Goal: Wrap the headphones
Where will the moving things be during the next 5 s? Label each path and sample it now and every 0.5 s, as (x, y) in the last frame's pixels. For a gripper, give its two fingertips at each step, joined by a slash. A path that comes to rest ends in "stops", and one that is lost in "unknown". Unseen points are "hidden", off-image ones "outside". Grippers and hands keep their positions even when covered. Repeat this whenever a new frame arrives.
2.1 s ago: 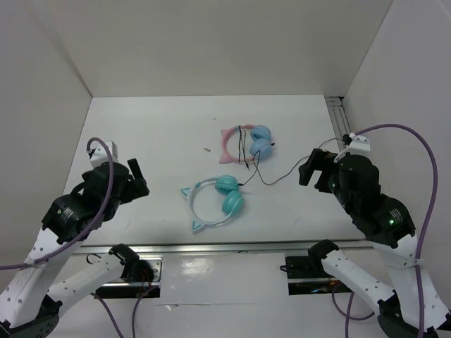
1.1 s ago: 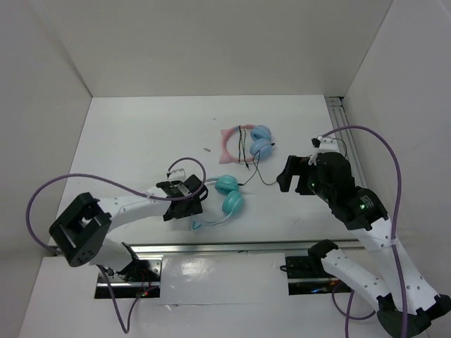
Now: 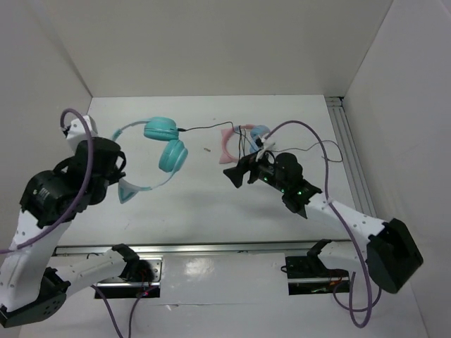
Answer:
teal cat-ear headphones with black cable: (148, 156) (149, 158) (148, 158) (148, 158) (148, 159) (159, 168) (193, 201) (225, 242) (218, 229) (208, 205) (191, 159)
robot's left gripper: (114, 165)/(114, 164) (107, 161)/(108, 160) (106, 161)/(107, 161) (106, 161)/(107, 161) (107, 162)/(108, 162) (114, 166)/(114, 166) (174, 187)/(174, 187) (212, 218)/(212, 218) (199, 202)/(199, 203) (190, 183)/(191, 184) (154, 155)/(155, 155)
robot's right gripper: (224, 170)/(241, 158) (211, 168)/(225, 151) (211, 170)/(220, 160) (206, 178)/(212, 168) (205, 186)/(207, 182) (222, 162)/(222, 162) (242, 147)/(242, 147) (234, 166)/(234, 166) (224, 173)/(224, 173) (200, 184)/(203, 177) (198, 196)/(198, 196)

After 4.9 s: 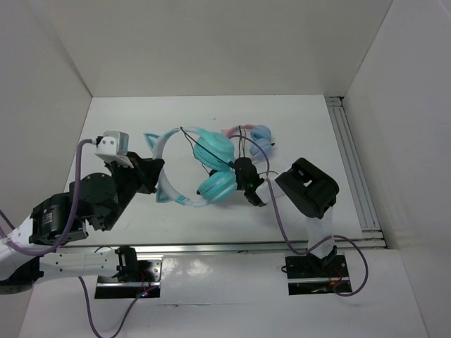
teal cat-ear headphones with black cable: (194, 167) (182, 130) (174, 130) (197, 173) (208, 198) (209, 193) (210, 185) (202, 174) (187, 154) (187, 157) (179, 160)
robot's left gripper: (162, 159)/(163, 159) (144, 135)/(145, 134) (140, 133)/(140, 133) (165, 157)/(166, 157) (182, 189)/(183, 189) (183, 185)/(183, 186) (180, 172)/(181, 172) (167, 167)/(168, 167) (146, 157)/(147, 156) (157, 162)/(157, 161) (142, 163)/(143, 163)
robot's right gripper: (196, 192)/(197, 191) (198, 217)/(198, 217) (201, 210)/(201, 210) (209, 166)/(209, 166) (236, 145)/(236, 145) (223, 152)/(224, 152) (205, 185)/(206, 184) (202, 192)/(203, 191) (206, 210)/(206, 210) (198, 199)/(198, 199) (208, 199)/(208, 199)

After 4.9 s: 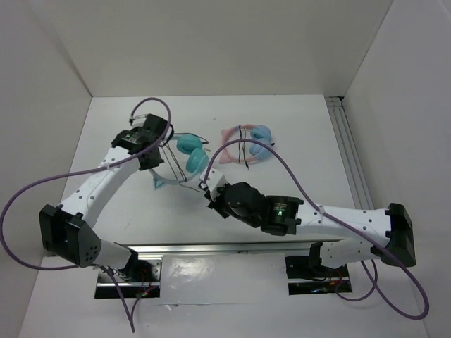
teal cat-ear headphones with black cable: (180, 160) (178, 164) (192, 180) (208, 197) (207, 201) (199, 195) (187, 191) (177, 188) (169, 186) stops
robot's left gripper: (148, 165)/(148, 165) (139, 162)/(140, 162) (169, 177)/(169, 177) (184, 188)/(185, 188) (180, 192)/(181, 193) (175, 190)/(176, 190) (162, 188)/(163, 188) (150, 183)/(150, 183) (135, 180)/(157, 180) (131, 160)/(154, 157) (99, 162)/(127, 160)
robot's right gripper: (209, 196)/(209, 196) (215, 204)/(215, 204) (210, 176)/(210, 176) (217, 164)/(217, 163) (219, 165)/(224, 158) (227, 157)/(242, 143) (224, 150)/(245, 135) (221, 153)/(242, 136) (218, 156)/(238, 139) (219, 149)/(242, 135) (282, 148)/(311, 144)

